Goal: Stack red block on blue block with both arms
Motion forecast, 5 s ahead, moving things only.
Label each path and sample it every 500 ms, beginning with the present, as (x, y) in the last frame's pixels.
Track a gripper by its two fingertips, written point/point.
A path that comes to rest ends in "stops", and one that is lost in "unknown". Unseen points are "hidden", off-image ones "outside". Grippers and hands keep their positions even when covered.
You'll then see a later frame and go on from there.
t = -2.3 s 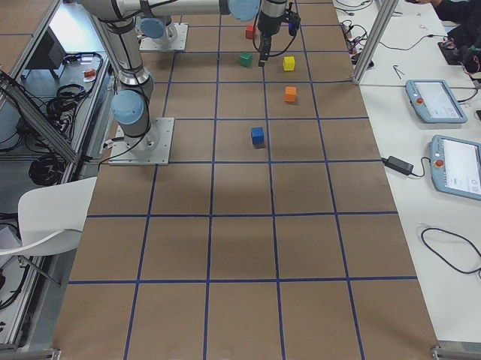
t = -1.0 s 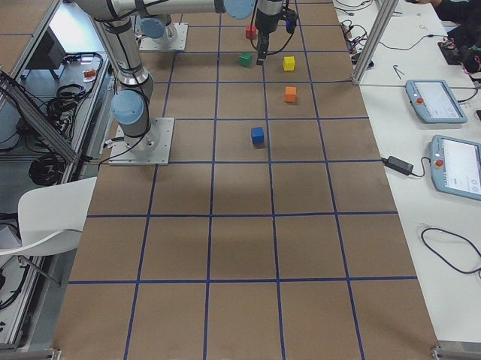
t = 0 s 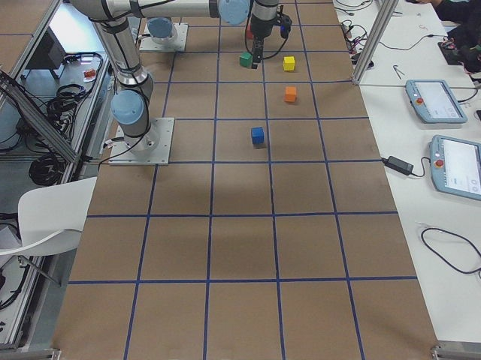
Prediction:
red block: (250, 32) (251, 32) (251, 32) hidden hidden hidden hidden (262, 76) stops
robot's left gripper: (252, 8)/(249, 16) (249, 19)/(245, 27) (251, 24)/(247, 32) (252, 26)/(248, 34) (254, 28)/(253, 33) (262, 38)/(263, 43) (260, 63)/(262, 69) (261, 73)/(263, 80) (268, 58)/(270, 67) (270, 19)/(271, 28) outside
robot's right gripper: (254, 53)/(254, 68) (254, 54)/(253, 69) (253, 55)/(252, 70) (252, 55)/(251, 70) (251, 56)/(251, 71) (251, 56)/(250, 71) (251, 56)/(251, 71) (252, 57)/(252, 72) (252, 64)/(252, 78) (254, 67)/(254, 81) (260, 58)/(261, 72)

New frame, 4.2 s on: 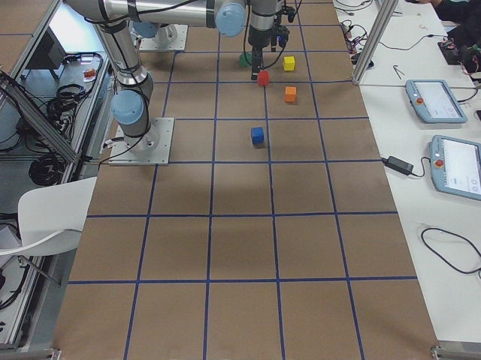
red block: (263, 78) (263, 78) (263, 78) (263, 78) (263, 78) (263, 78) (263, 78) (264, 78) (269, 79) (274, 79) (275, 86)
robot's left gripper: (272, 42)/(274, 52) (264, 4)/(264, 13) outside outside outside outside outside stops
robot's right gripper: (254, 66)/(254, 80) (255, 63)/(255, 77) (264, 55)/(266, 68) (266, 58)/(268, 71) (265, 63)/(267, 76) (264, 67)/(266, 80) (261, 67)/(264, 80) (260, 70)/(263, 83) (261, 73)/(263, 81) (271, 70)/(271, 78) (275, 80)/(275, 89)

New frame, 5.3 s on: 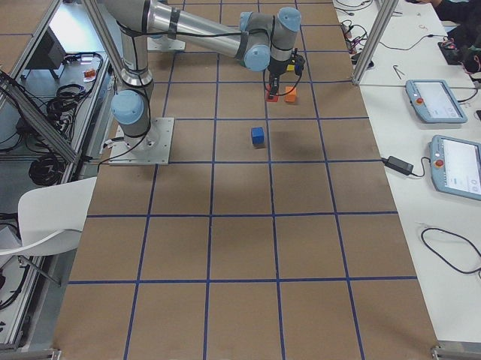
red block: (272, 94) (262, 114) (259, 120) (257, 125) stops
robot's right gripper: (270, 90)/(270, 98) (260, 110)/(261, 119) (257, 118)/(258, 127) (255, 122)/(257, 132) (253, 123)/(255, 132) (254, 124)/(256, 133) (254, 123)/(257, 135) (255, 117)/(259, 133) (257, 99)/(259, 115) (254, 63)/(256, 77) (251, 55)/(253, 69)

